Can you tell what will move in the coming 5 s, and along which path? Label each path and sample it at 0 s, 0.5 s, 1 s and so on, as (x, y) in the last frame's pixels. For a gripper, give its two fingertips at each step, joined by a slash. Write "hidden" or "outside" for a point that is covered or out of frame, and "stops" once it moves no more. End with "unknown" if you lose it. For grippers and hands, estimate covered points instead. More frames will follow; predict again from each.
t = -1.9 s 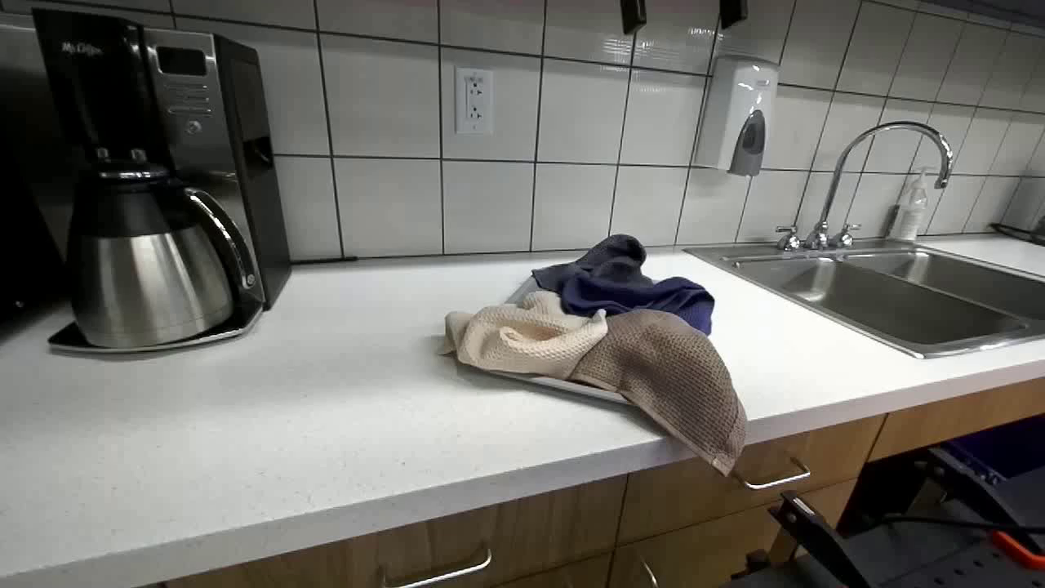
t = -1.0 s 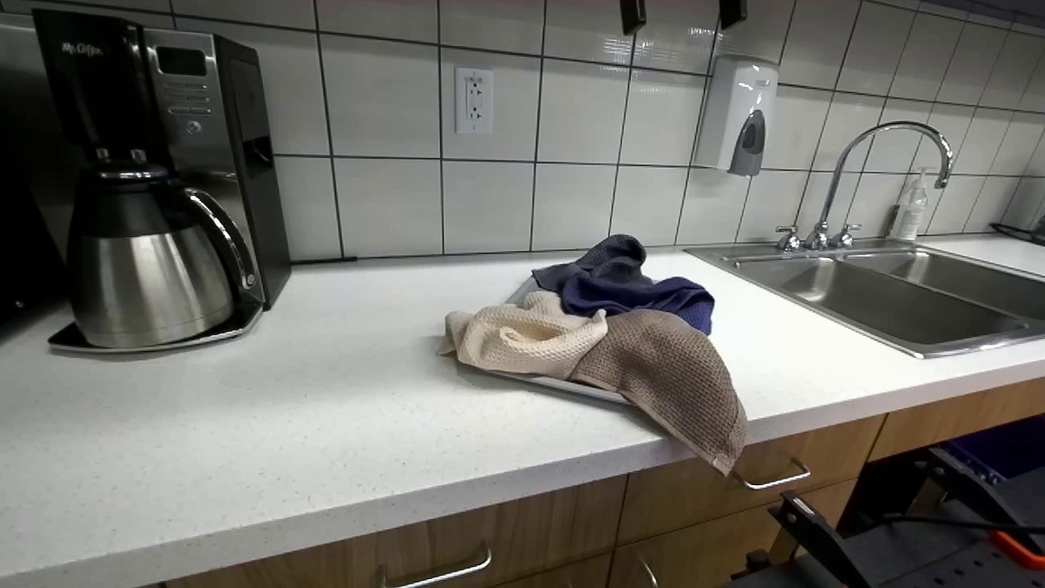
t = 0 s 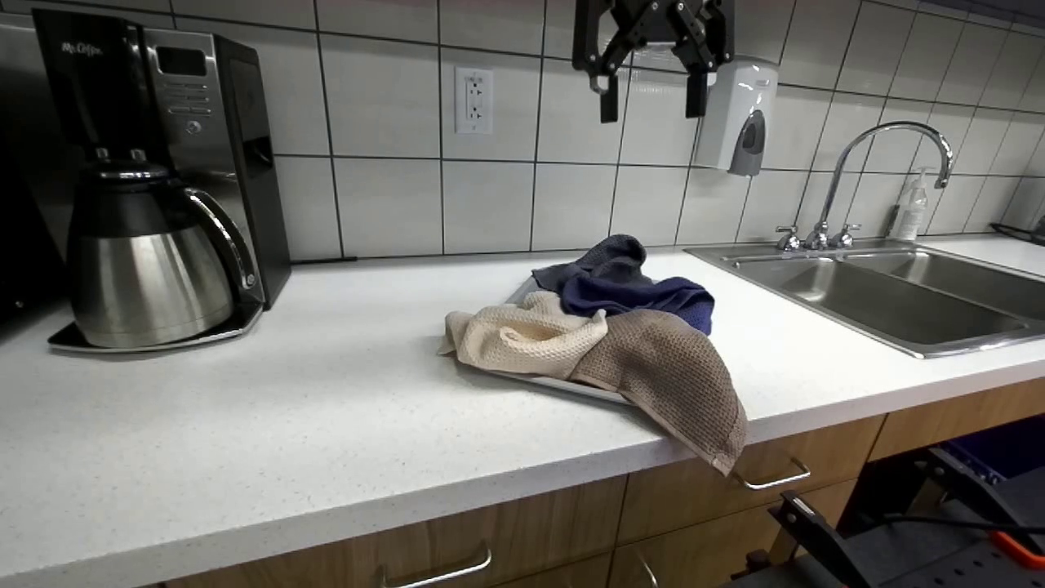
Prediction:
gripper: (690, 117)/(613, 122) (677, 154)/(604, 159) (680, 190)/(604, 196) (686, 222)/(606, 228) (690, 255)/(610, 260) (692, 289)/(616, 294) (690, 321)/(618, 328) (703, 339)/(632, 347) (700, 356)/(628, 364) (669, 365)/(628, 369) (644, 357)/(635, 358)

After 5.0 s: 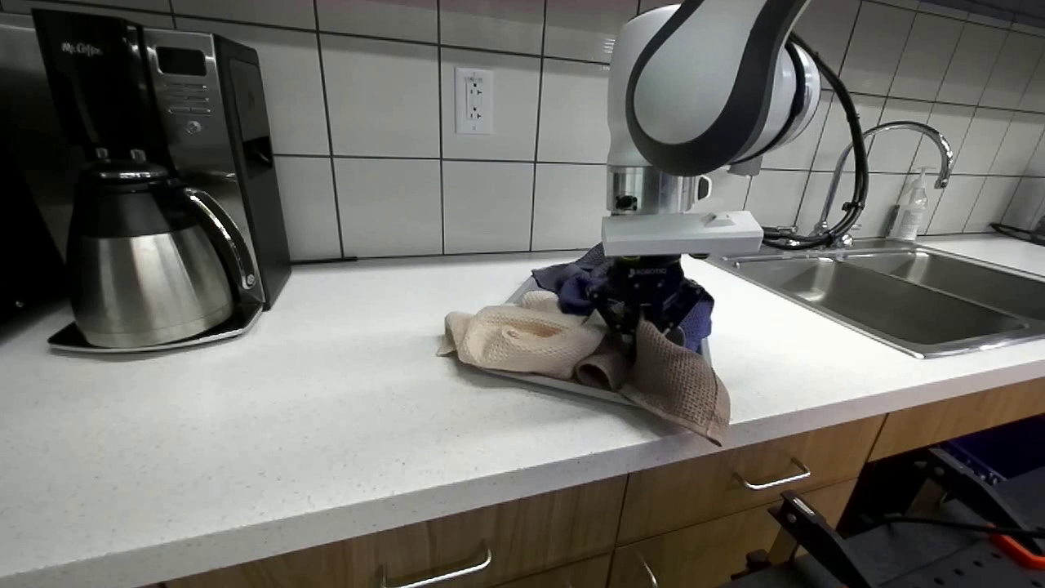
brown towel: (660, 371) (650, 331) (654, 277) (677, 240) (717, 238) (769, 254) (807, 276) (831, 297) (825, 317) (816, 330) (804, 346)
gripper: (644, 357)/(635, 358) (640, 312)/(632, 312) (648, 255)/(639, 255) (671, 221)/(662, 221) (712, 220)/(702, 220) (764, 238)/(755, 237) (805, 258)/(795, 258) (831, 282)/(821, 281) (826, 303)/(816, 303) (814, 319)/(804, 318) (827, 323)/(795, 320)

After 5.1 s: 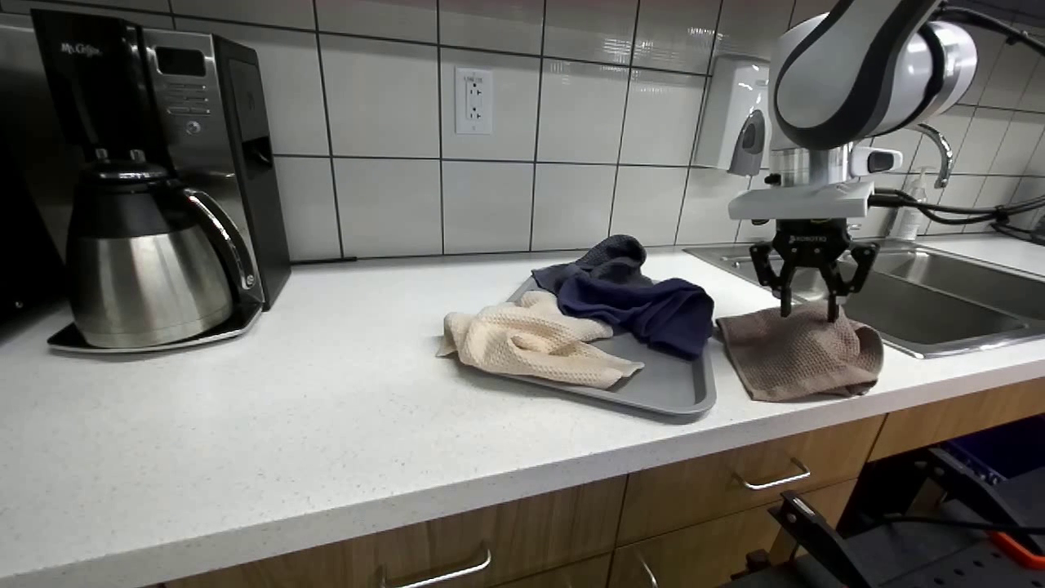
gripper: (831, 319)/(788, 315) (831, 290)/(759, 283) (794, 268)/(723, 264) (769, 258)/(698, 258) (753, 263)/(683, 264) (733, 274)/(666, 275) (717, 287)/(652, 289) (703, 301)/(640, 298) (707, 305)/(648, 297) (711, 309)/(654, 298) (711, 314)/(654, 302)

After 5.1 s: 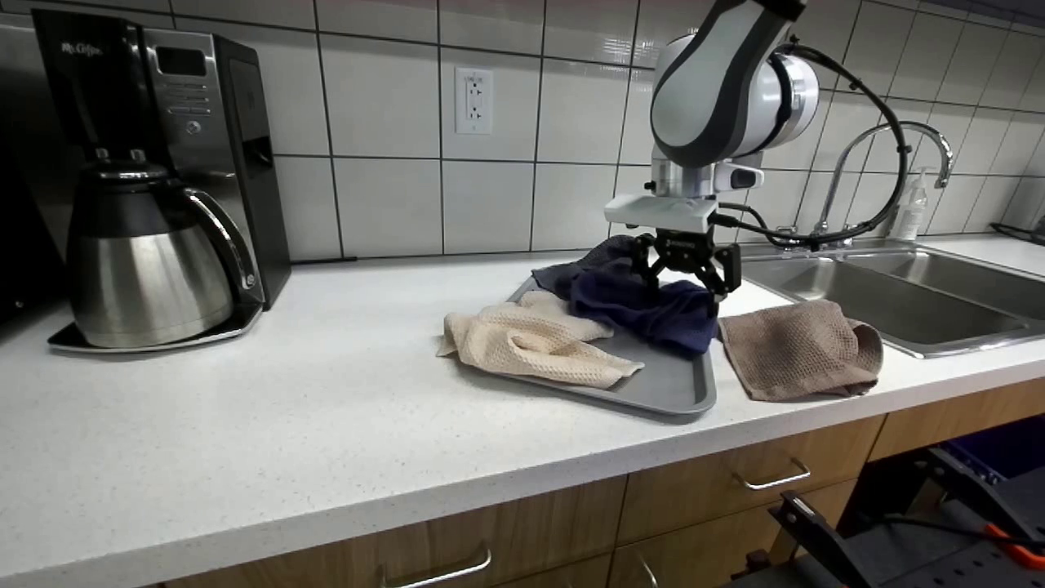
navy blue towel: (651, 309) (651, 310) (653, 307) (652, 306) (650, 301) (654, 290) (672, 272) (693, 257) (716, 250) (739, 248) (763, 248)
gripper: (711, 315)/(654, 303) (709, 324)/(653, 310) (692, 329)/(662, 321) (677, 325)/(672, 323) (675, 314)/(670, 312) (682, 284)/(677, 282) (704, 251)/(699, 250) (721, 232)/(717, 230) (743, 228)/(738, 227) (772, 230)/(767, 228) (797, 230)/(792, 229)

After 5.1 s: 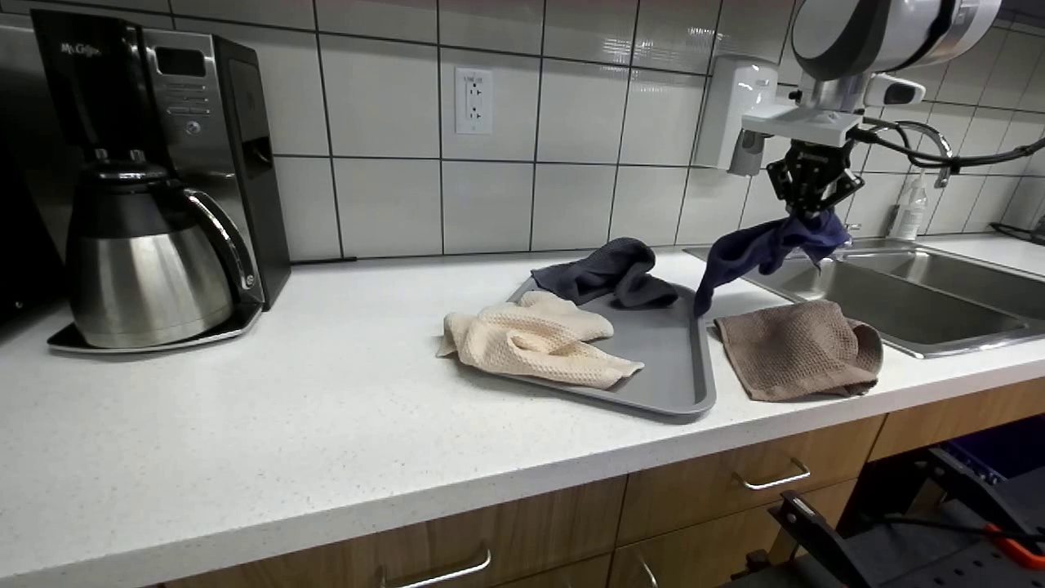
navy blue towel: (766, 248) (783, 252) (795, 261) (792, 272) (780, 279) (773, 287) (767, 293) stops
gripper: (799, 231)/(794, 229) (815, 237)/(810, 235) (830, 247)/(825, 245) (825, 260)/(820, 258) (803, 271)/(798, 269) (799, 288)/(795, 286) (803, 297)/(797, 295) (813, 290)/(778, 280) (805, 253)/(753, 239) (779, 231)/(722, 219) (752, 225)/(693, 214)

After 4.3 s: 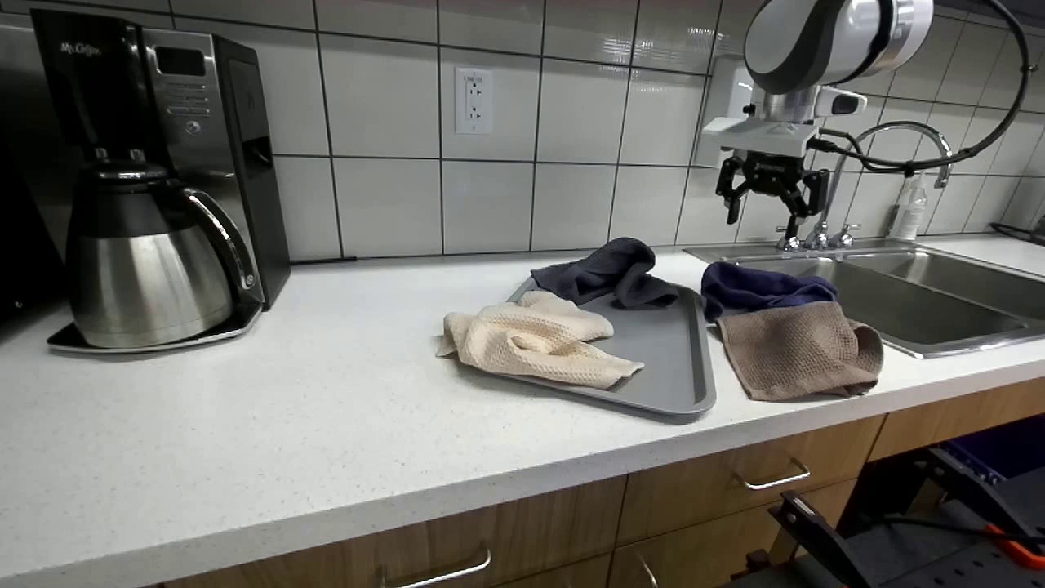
gripper: (790, 237)/(734, 224) (759, 225)/(701, 215) (735, 224)/(677, 214) (717, 225)/(660, 215) (700, 233)/(647, 223) (678, 240)/(631, 228) (663, 256)/(618, 243) (659, 271)/(616, 258) (655, 281)/(615, 268) (641, 286)/(624, 280) (634, 282)/(631, 281)

